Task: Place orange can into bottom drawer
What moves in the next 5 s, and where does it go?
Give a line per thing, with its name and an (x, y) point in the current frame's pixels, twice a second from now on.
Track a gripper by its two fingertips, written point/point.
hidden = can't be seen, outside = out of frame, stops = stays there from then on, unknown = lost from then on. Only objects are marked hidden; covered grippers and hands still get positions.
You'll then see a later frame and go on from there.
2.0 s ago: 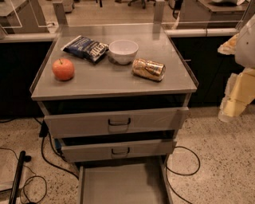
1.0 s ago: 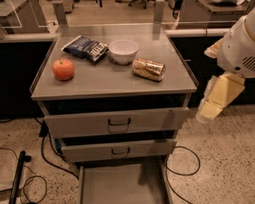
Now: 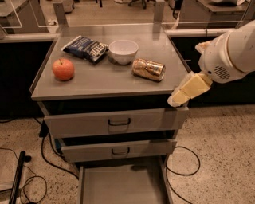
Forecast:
orange can: (149, 70) (149, 70) (149, 70) (149, 70) (149, 70) (149, 70) (149, 70) (149, 70) (149, 70) (143, 72) (142, 72)
robot gripper: (171, 103)/(196, 47) (169, 101)/(192, 45) (164, 95)/(179, 39) (164, 93)/(171, 40) (162, 89)/(163, 40) (152, 85)/(159, 42) (145, 85)/(155, 47) (145, 87)/(155, 54) (144, 86)/(152, 60) (145, 81)/(149, 64) (145, 80)/(148, 65)

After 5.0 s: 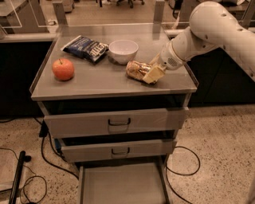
orange can: (142, 72) (143, 72) (147, 74) (153, 83) (158, 98) (155, 120) (148, 134) (143, 154) (140, 165) (142, 171) (142, 173)
robot gripper: (145, 80)/(148, 65) (146, 81)/(149, 64) (151, 84)/(155, 64) (157, 96)/(160, 74) (161, 112)/(165, 88) (157, 134)/(161, 110) (151, 149)/(155, 125) (145, 168)/(149, 145) (143, 178)/(146, 156) (143, 183)/(146, 163) (144, 185)/(147, 165)

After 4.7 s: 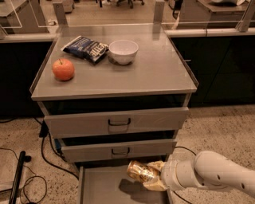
orange can: (143, 173) (142, 173) (142, 174) (142, 178) (140, 182) (138, 184) (137, 184) (137, 184) (135, 186) (133, 188) (132, 190)
robot gripper: (145, 185)/(147, 165) (144, 185)/(147, 165) (144, 185)/(147, 167) (144, 188)/(147, 170) (142, 192)/(145, 175) (140, 193)/(143, 177) (139, 193)/(142, 177) (139, 192)/(141, 177) (137, 193)/(140, 179) (135, 195)/(138, 181) (134, 197)/(136, 183)

